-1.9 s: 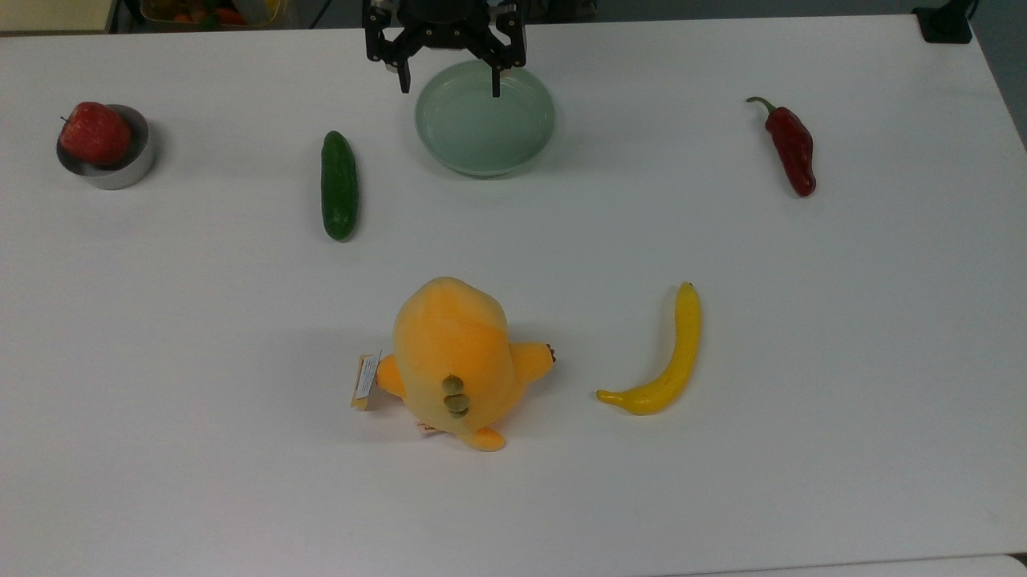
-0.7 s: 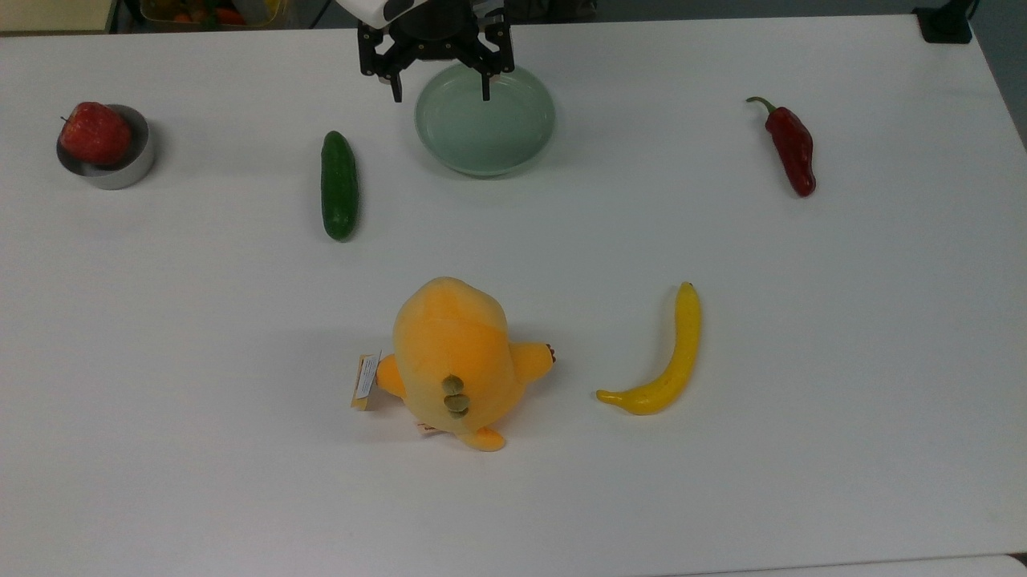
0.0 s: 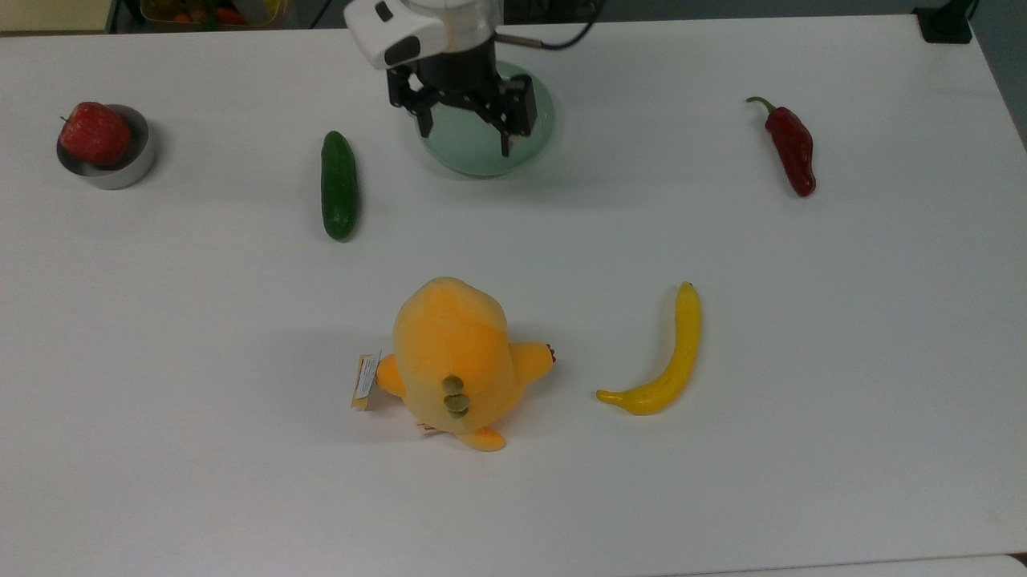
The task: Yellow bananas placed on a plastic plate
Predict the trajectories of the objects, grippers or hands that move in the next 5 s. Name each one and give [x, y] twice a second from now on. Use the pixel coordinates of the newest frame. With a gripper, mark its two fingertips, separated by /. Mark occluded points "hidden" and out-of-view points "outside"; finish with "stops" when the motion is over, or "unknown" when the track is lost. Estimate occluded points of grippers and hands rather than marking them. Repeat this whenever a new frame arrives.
yellow banana: [676, 365] [676, 365] [676, 365] [676, 365] [676, 365] [676, 365] [674, 365] [664, 360] [666, 358] [652, 346] [634, 313]
gripper: [429, 130]/[502, 148] [506, 176]/[571, 210] [604, 224]/[669, 261] [651, 259]/[721, 290] [644, 319]/[710, 350] [640, 326]/[705, 356] [639, 328]/[703, 358] [665, 343]/[685, 352] [670, 343]/[690, 352] [660, 330]/[681, 338] [639, 298]/[661, 305]

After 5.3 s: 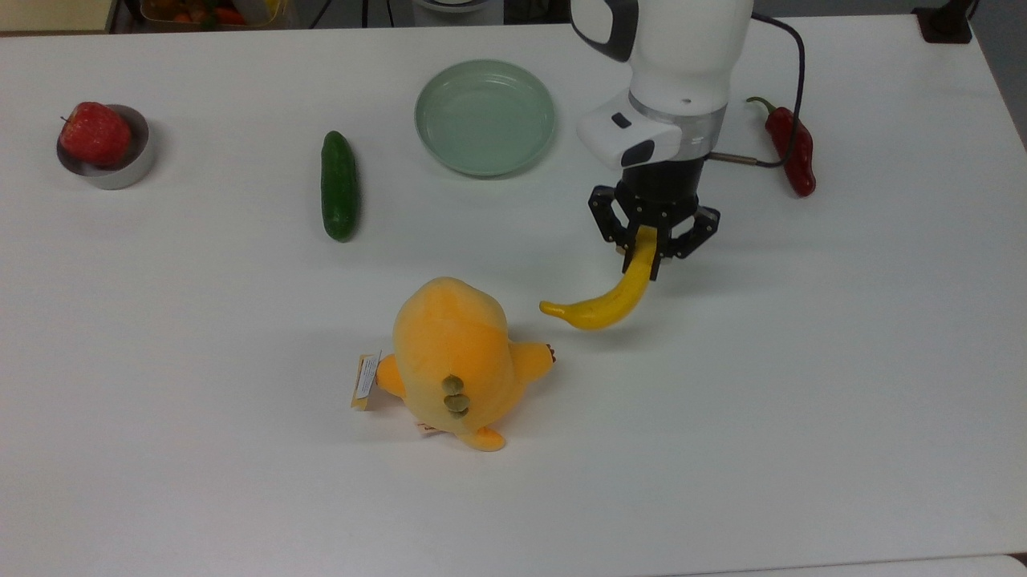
yellow banana: [624, 290] [597, 212] [543, 125] [506, 97] [492, 108] [500, 120] stops
gripper: [629, 269]/[651, 275] [598, 193]/[620, 198] [544, 94]/[566, 99] [504, 59]/[524, 63] [493, 70]/[513, 74] [475, 66]/[537, 80] [473, 68]/[541, 84] [449, 61]/[526, 81] [423, 66]/[504, 85] [402, 74]/[485, 89] [407, 77]/[490, 92]

